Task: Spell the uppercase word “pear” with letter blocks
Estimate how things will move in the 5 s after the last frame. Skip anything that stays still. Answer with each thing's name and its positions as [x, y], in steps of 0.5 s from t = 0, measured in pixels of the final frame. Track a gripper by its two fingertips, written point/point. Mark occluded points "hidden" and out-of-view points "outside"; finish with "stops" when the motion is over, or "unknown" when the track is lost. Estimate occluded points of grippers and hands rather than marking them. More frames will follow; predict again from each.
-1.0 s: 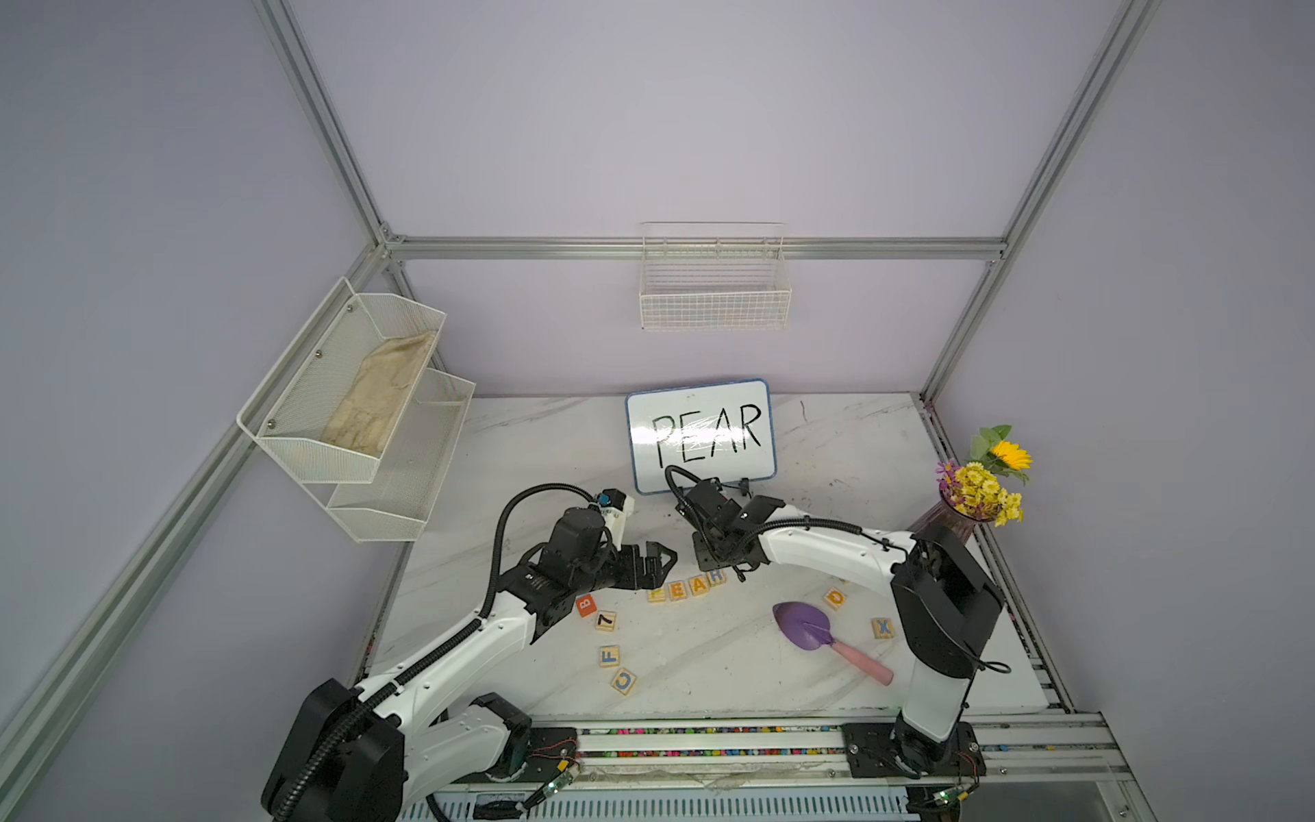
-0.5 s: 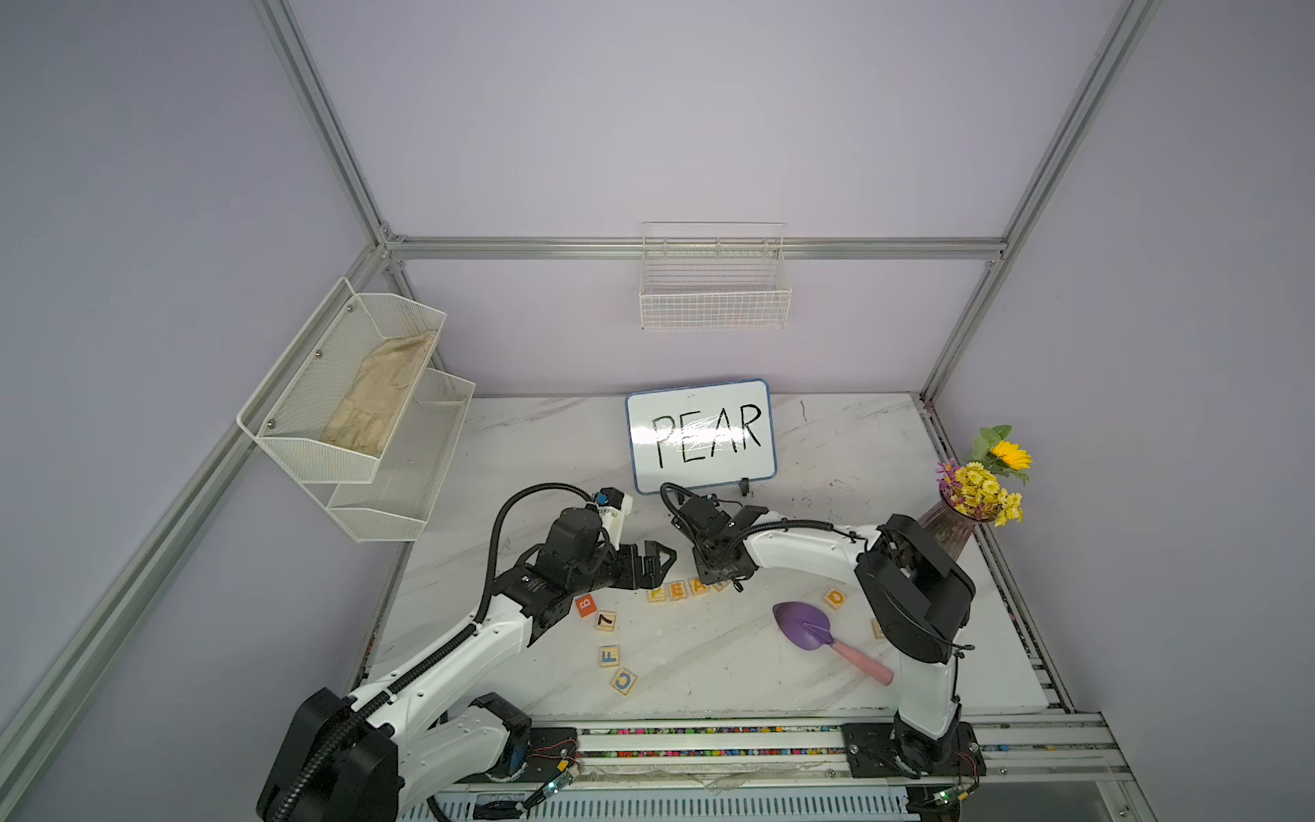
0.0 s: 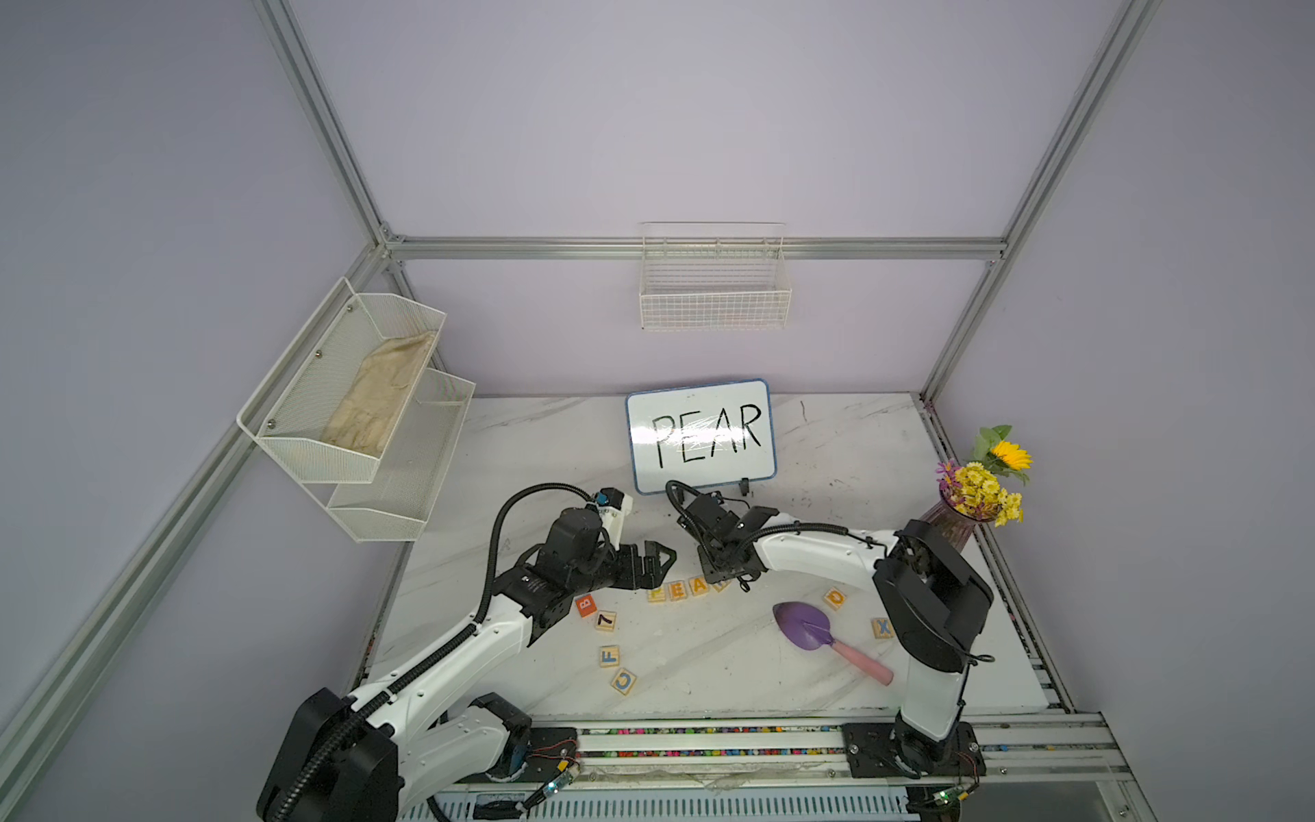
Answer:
robot's left gripper: [633, 553]/[675, 555] [633, 553]/[675, 555] [632, 554]/[674, 555] [632, 553]/[674, 555] [632, 551]/[674, 553] [632, 549]/[674, 552] [632, 549]/[673, 552] [632, 549]/[673, 552] [622, 539]/[666, 543] [567, 470]/[619, 469] [490, 498]/[543, 489]
robot's right gripper: [713, 564]/[734, 556] [709, 578]/[728, 565] [714, 586]/[731, 572] [716, 585]/[729, 575] [712, 588]/[725, 581] [715, 585]/[728, 579] [712, 585]/[729, 578] [712, 585]/[734, 574] [724, 515]/[770, 498] [801, 455]/[853, 447] [862, 475]/[916, 479]

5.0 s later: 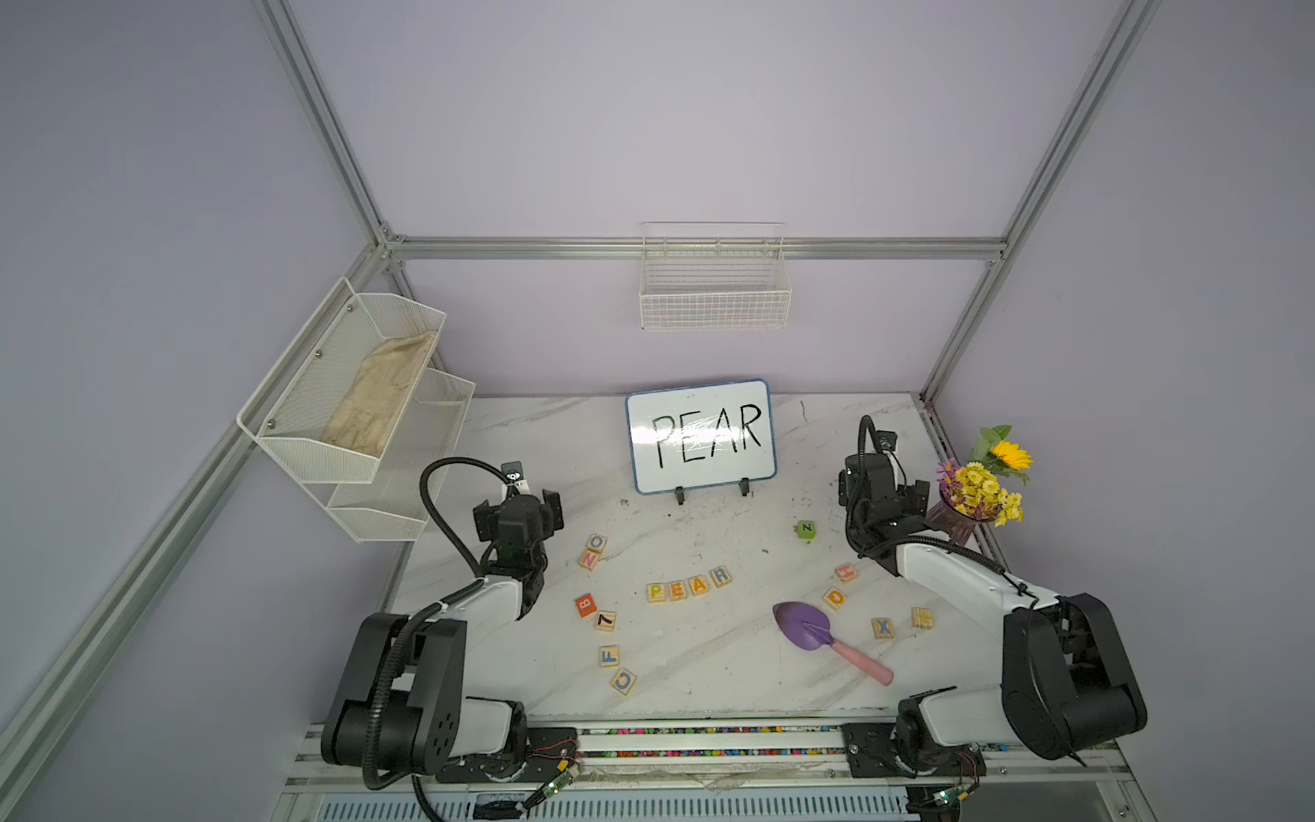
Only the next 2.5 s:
robot's right gripper: [864, 477]/[917, 481] [842, 501]/[891, 501] [830, 514]/[877, 513] stops

